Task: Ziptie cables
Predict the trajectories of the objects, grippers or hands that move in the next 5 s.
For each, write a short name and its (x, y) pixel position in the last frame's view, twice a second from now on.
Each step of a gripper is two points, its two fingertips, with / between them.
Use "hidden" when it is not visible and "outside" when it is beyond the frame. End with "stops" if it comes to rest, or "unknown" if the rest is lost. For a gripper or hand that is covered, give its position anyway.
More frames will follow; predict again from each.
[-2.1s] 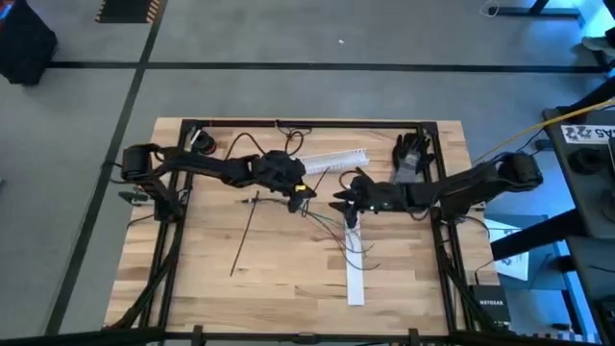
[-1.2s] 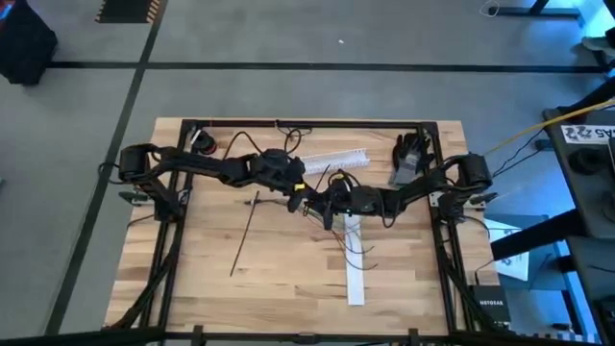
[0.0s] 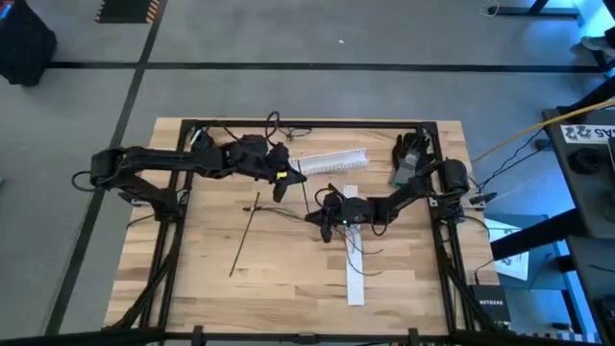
bundle of coloured cables: (319, 224) (322, 228) (324, 232) (324, 232) (328, 231) (346, 235) (355, 236) (362, 237) stops
black zip tie: (245, 234) (245, 238) (244, 242) (244, 242) (246, 241) (264, 243) (271, 244) (275, 244) (275, 244) (249, 250) (255, 261)
black zip tie: (304, 189) (310, 198) (314, 205) (316, 205) (323, 192) (344, 194) (355, 196) (363, 198) stops
left gripper: (306, 181)/(306, 177) (284, 194)/(287, 191) (264, 210)/(271, 206) (252, 235)/(259, 229) (243, 244)/(249, 238) (240, 248)/(245, 242) (252, 250)/(256, 243) (267, 252)/(270, 242) (263, 250)/(264, 245) (248, 249)/(250, 246) (261, 247)/(263, 244)
right gripper: (305, 219)/(306, 216) (318, 214)/(320, 205) (327, 215)/(330, 201) (322, 236)/(325, 224) (327, 233)/(328, 228) (349, 234)/(350, 230) (358, 235)/(359, 231) (364, 235)/(365, 232) stops

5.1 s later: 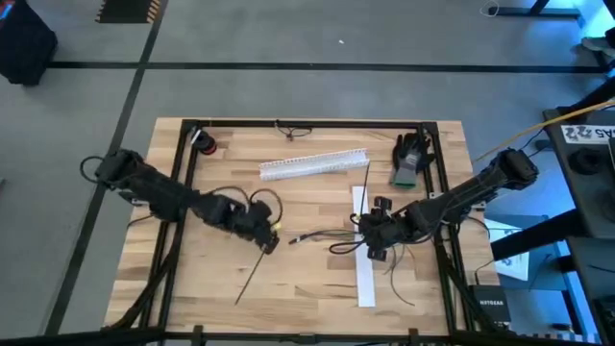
black zip tie: (258, 263) (258, 262) (249, 238) (266, 202) (280, 178) (288, 181) (291, 193) (291, 197) (292, 201) (291, 211) (287, 229)
left gripper: (265, 246)/(267, 243) (273, 236)/(275, 233) (269, 232)/(271, 229) (283, 190)/(284, 187) (294, 168)/(294, 165) (300, 181)/(300, 178) (303, 193)/(303, 190) (301, 196)/(301, 194) (303, 200)/(303, 197) stops
right gripper: (365, 235)/(366, 232) (363, 236)/(365, 230) (358, 239)/(362, 225) (333, 214)/(336, 202) (309, 195)/(311, 186) (291, 191)/(290, 184) (283, 197)/(280, 184) (281, 199)/(277, 185) (281, 203)/(279, 189) (284, 208)/(283, 197) (291, 215)/(291, 211)

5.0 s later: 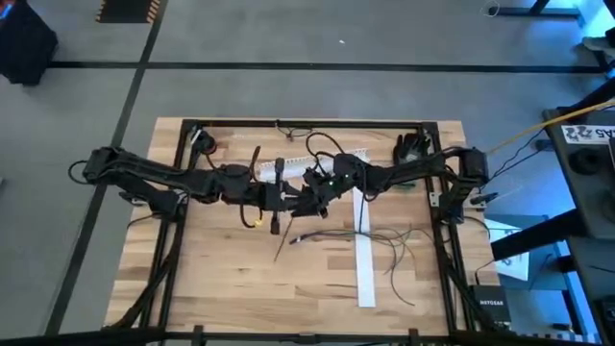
black zip tie: (287, 229) (294, 196) (293, 192) (291, 197) (291, 193) (292, 192) (293, 193) (286, 182) (286, 172) (288, 171) (283, 176)
left gripper: (307, 200)/(307, 197) (303, 190)/(303, 187) (297, 192)/(297, 189) (298, 203)/(298, 200) (306, 214)/(306, 210) (310, 218)/(310, 215) (311, 218)/(311, 215) (312, 217)/(311, 213) (305, 203)/(305, 200) (293, 207)/(294, 203) (285, 214)/(286, 210)
right gripper: (291, 215)/(291, 211) (292, 188)/(291, 184) (291, 191)/(290, 187) (289, 197)/(288, 191) (287, 191)/(286, 183) (286, 193)/(285, 185) (286, 200)/(285, 193) (286, 191)/(285, 186) (278, 175)/(277, 171) (277, 162)/(277, 159) (275, 153)/(275, 151)

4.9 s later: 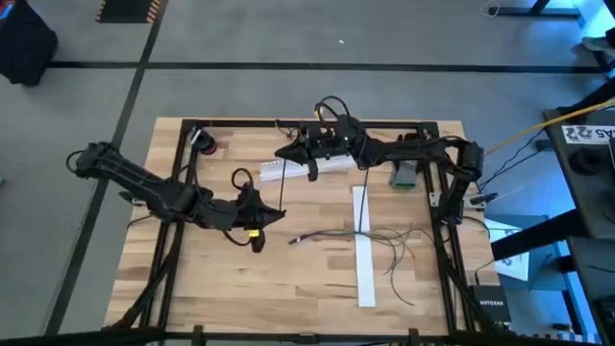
black zip tie: (283, 177) (280, 173) (283, 178) (280, 193) (271, 211) (269, 203) (272, 181) (273, 176) (276, 178) (283, 183) (288, 186)
left gripper: (284, 215)/(285, 211) (285, 210)/(286, 206) (285, 205)/(286, 201) (283, 203)/(285, 200) (280, 198)/(281, 194) (279, 178)/(279, 174) (280, 165)/(279, 161) (283, 172)/(283, 169) (291, 187)/(291, 184) (301, 197)/(301, 194) (306, 204)/(306, 201)
right gripper: (275, 155)/(275, 152) (274, 148)/(274, 145) (278, 165)/(277, 163) (283, 167)/(282, 163) (295, 153)/(295, 147) (301, 168)/(300, 159) (286, 194)/(284, 186) (296, 186)/(293, 184) (290, 186)/(283, 178) (286, 185)/(278, 175) (284, 190)/(276, 180)

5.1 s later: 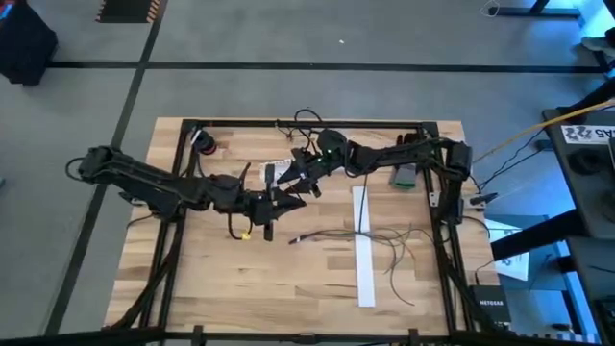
black zip tie: (288, 186) (288, 185) (285, 175) (281, 158) (280, 158) (278, 158) stops
left gripper: (307, 205)/(307, 202) (307, 204)/(307, 201) (305, 200)/(304, 197) (292, 184)/(292, 181) (279, 167)/(278, 164) (276, 155)/(274, 152) stops
right gripper: (283, 191)/(276, 182) (281, 188)/(278, 184) (277, 177)/(276, 174) (271, 154)/(271, 151) (271, 150)/(271, 148) (269, 151)/(269, 148) stops

